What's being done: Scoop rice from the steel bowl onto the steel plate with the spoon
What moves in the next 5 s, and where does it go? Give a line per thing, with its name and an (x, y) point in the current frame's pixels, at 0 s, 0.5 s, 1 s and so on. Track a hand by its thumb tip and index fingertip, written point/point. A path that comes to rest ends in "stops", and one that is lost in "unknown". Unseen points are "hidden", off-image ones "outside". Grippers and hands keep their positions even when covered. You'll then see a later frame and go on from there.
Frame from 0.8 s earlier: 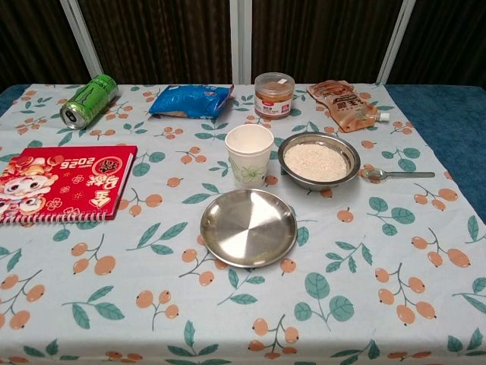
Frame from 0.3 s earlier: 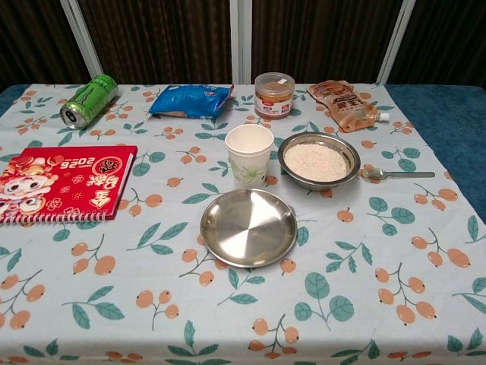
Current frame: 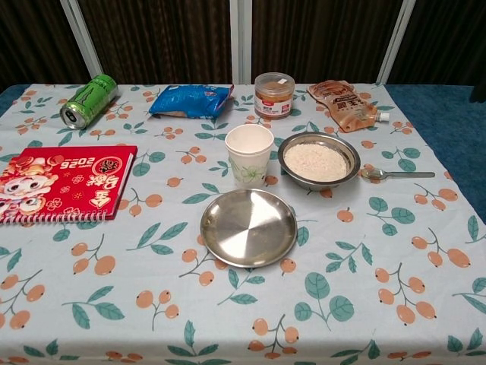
small metal spoon: (396, 174) (396, 174) (396, 174) (396, 174) (399, 173) (399, 134) (358, 138) (327, 144) (318, 144) (333, 141) (307, 119)
right robot hand: outside (427, 168)/(413, 153) (416, 174)/(406, 162) (408, 179)/(401, 170) (409, 175)/(403, 168) (412, 133)/(405, 127) (369, 132)/(363, 128) (336, 138)/(329, 133) (327, 138)/(320, 134) (345, 135)/(338, 132) (319, 113)/(312, 109)

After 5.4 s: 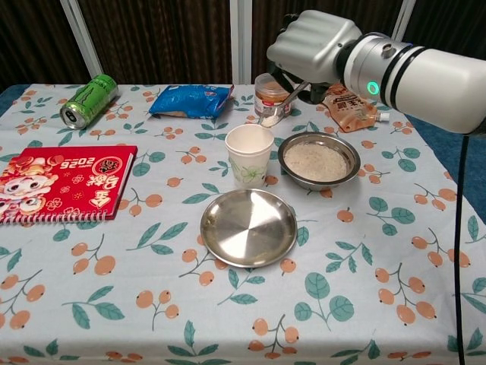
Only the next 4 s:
small metal spoon: (286, 102) (259, 113) (249, 112) (245, 113) (239, 158) (242, 210) (245, 214) stops
right robot hand: (298, 94)/(292, 90) (268, 99)/(259, 96) (256, 98)/(246, 95) (253, 98)/(242, 95) (248, 141)/(236, 137) (249, 194)/(218, 186) (297, 151)/(242, 124) (364, 78)/(313, 32) outside

